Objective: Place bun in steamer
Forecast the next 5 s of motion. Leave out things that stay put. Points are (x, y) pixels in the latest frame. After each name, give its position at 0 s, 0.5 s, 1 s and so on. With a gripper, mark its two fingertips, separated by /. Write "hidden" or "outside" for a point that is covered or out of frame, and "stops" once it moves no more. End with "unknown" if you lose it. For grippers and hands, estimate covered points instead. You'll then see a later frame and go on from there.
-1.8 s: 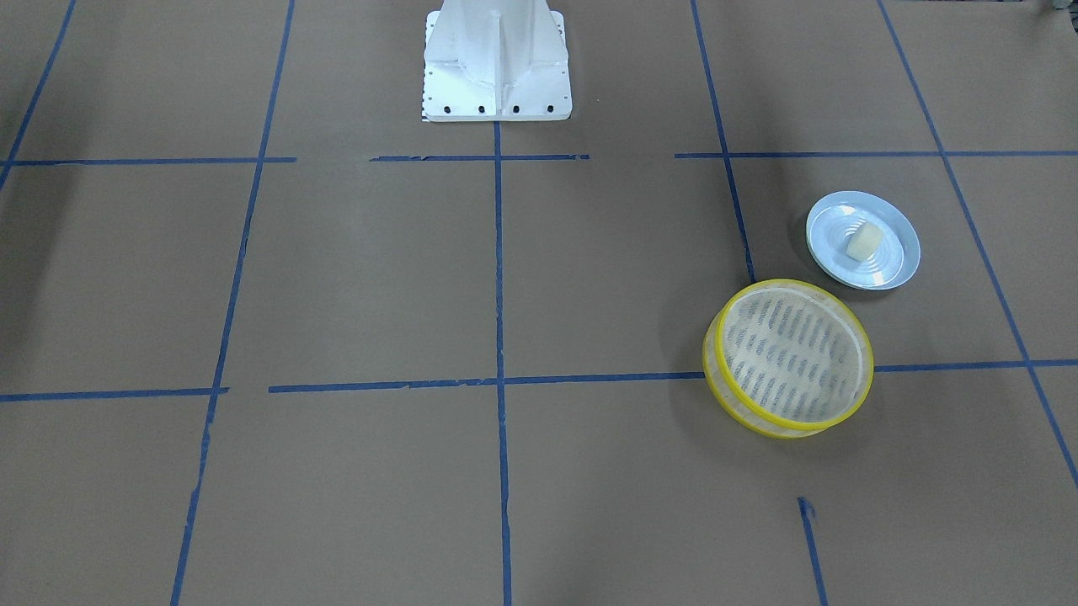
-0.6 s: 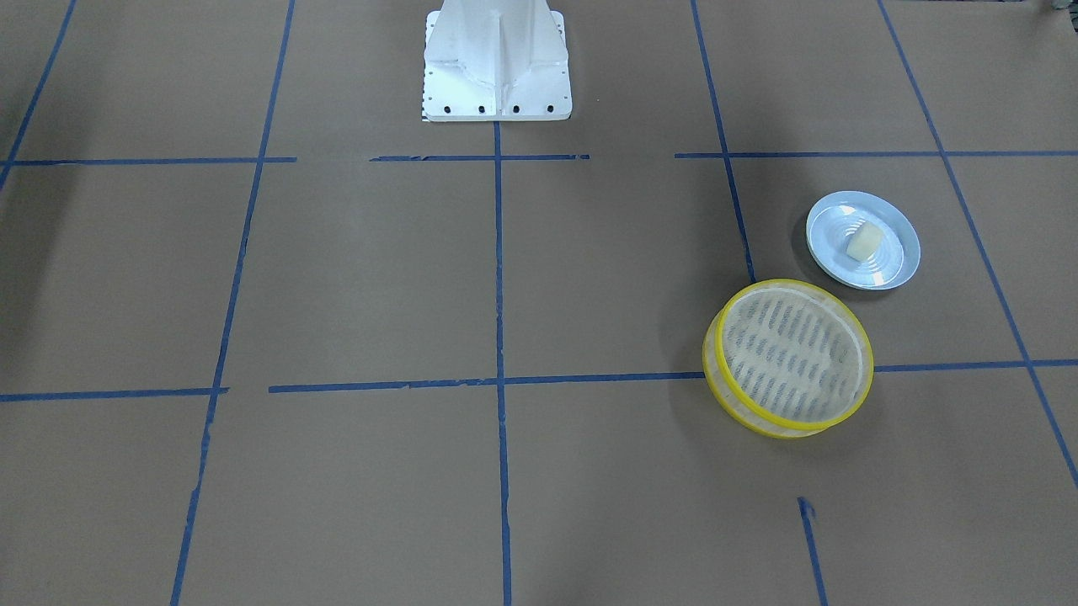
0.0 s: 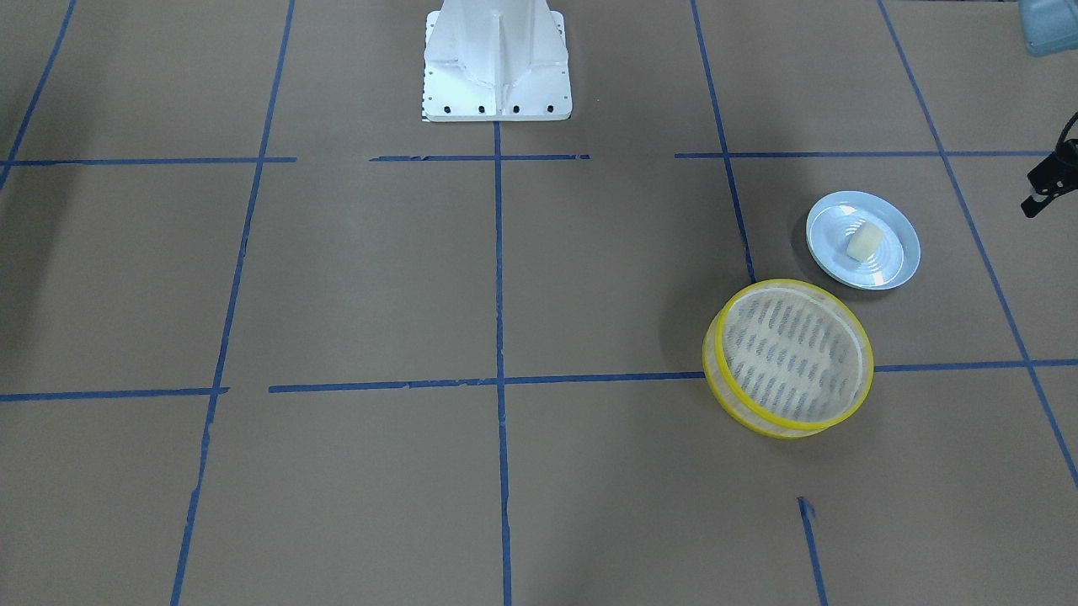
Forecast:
small white bun: (864, 241) (864, 241) (864, 241) (864, 241) (864, 241) (864, 241) (864, 241) (865, 243) (865, 245) (882, 234) (907, 216)
robot's left gripper: (1075, 213)/(1006, 209) (976, 201)/(914, 197) (917, 216)/(861, 211) (907, 227)/(853, 223) (897, 237)/(844, 232) (888, 241)/(836, 236) (884, 241)/(837, 237) (871, 241)/(844, 239) (864, 240)/(853, 239) (863, 228)/(858, 227) (903, 210)/(895, 209)

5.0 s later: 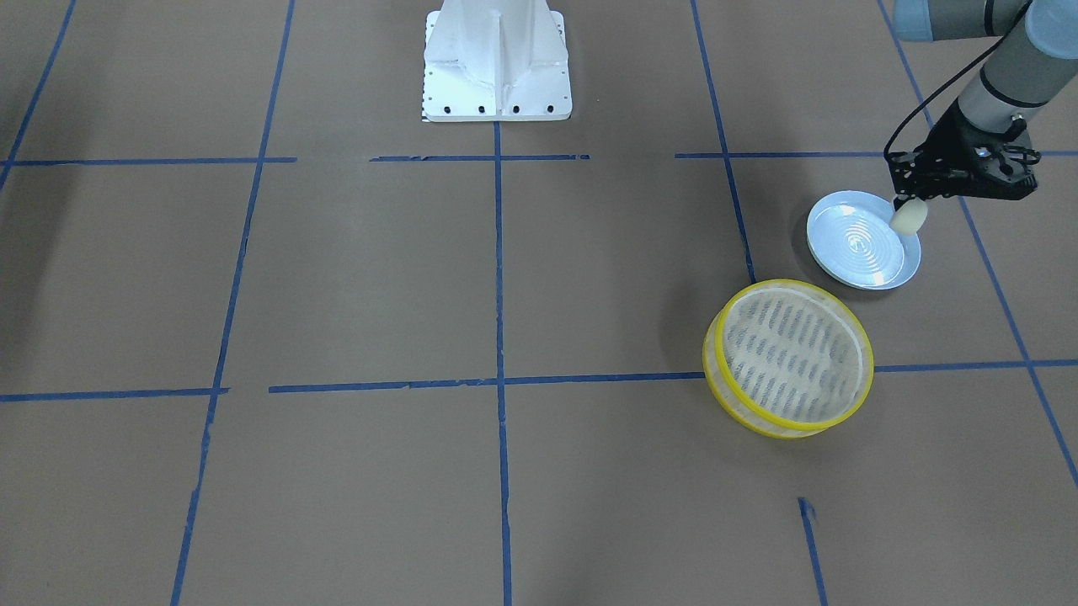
small white bun: (908, 215) (879, 272) (859, 310) hidden hidden hidden hidden hidden (778, 337) stops
robot's left gripper: (905, 211)/(897, 210) (912, 248)/(903, 248) (838, 312)/(829, 311) (797, 334)/(787, 333) (797, 334)/(773, 329) (833, 337)/(768, 325) (955, 299)/(876, 282) outside outside outside outside

